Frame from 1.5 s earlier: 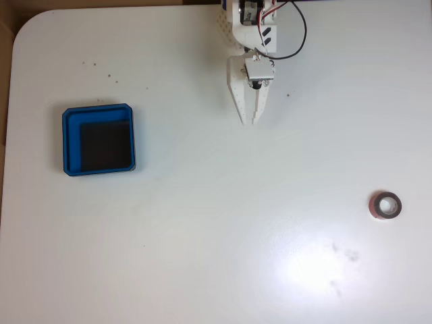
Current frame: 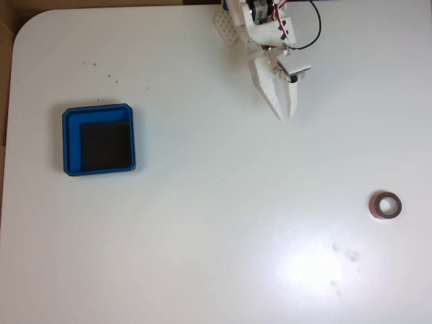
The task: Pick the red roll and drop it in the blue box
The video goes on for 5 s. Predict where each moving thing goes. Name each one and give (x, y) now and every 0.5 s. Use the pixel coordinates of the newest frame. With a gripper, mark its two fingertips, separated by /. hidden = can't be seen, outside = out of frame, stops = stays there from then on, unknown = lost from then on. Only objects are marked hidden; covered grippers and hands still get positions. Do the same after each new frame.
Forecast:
gripper: (287, 120)/(287, 120) (308, 112)/(308, 112) (315, 109)/(315, 109) (320, 106)/(320, 106) (325, 106)/(325, 106) (335, 107)/(335, 107) (364, 117)/(364, 117) (397, 144)/(397, 144) (422, 168)/(422, 168) outside (414, 181)/(414, 181)

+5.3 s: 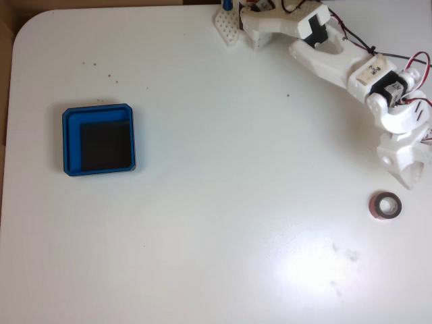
gripper: (418, 187)/(418, 187) (415, 195)/outside (408, 202)/(430, 196) (397, 196)/(418, 191) (388, 196)/(408, 191) (391, 203)/(411, 197) (387, 203)/(406, 199) (392, 199)/(411, 194) (396, 200)/(415, 195) (390, 208)/(410, 203) (400, 213)/(420, 207)

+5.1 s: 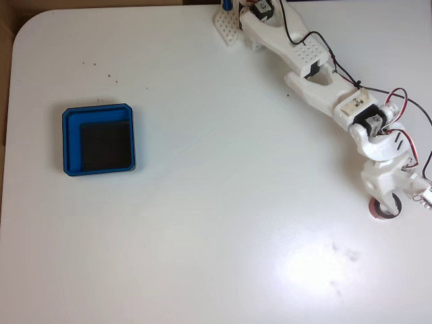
red tape roll: (385, 205) (385, 205) (385, 205) (385, 205) (379, 205) (375, 204) (375, 204) (374, 204) (373, 204) (390, 206) (382, 194)
gripper: (402, 215)/(422, 210) (395, 215)/(415, 209) (393, 214)/(412, 209) (398, 211)/(417, 205) (386, 203)/(405, 198) (386, 203)/(404, 198) (385, 203)/(403, 198) (384, 202)/(385, 201) (384, 202)/(385, 201) (404, 204)/(404, 204) (401, 187)/(401, 187)

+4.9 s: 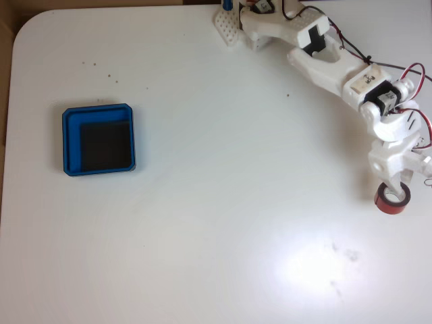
red tape roll: (392, 198) (340, 180) (243, 171) (145, 142) (104, 120) (86, 112) (83, 122) (82, 123) (81, 120) (90, 126) (97, 132)
gripper: (404, 192)/(404, 192) (357, 176)/(358, 176) (253, 177)/(254, 177) (142, 149)/(143, 149) (105, 124)/(106, 124) (92, 120)/(92, 120) (82, 127)/(83, 128) stops

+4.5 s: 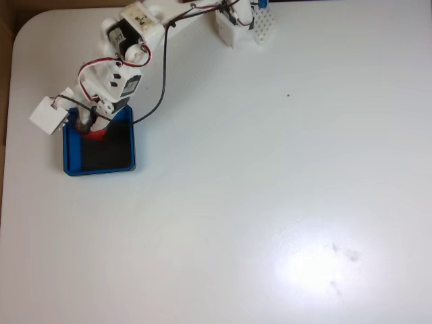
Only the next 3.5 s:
red tape roll: (90, 126) (97, 132) (103, 139) (109, 144) stops
gripper: (82, 127)/(83, 129) (82, 127)/(83, 130) (90, 113)/(90, 116) (128, 95)/(130, 97) (151, 87)/(153, 89) (172, 102)/(175, 104) (241, 125)/(244, 125) (254, 124)/(254, 124)

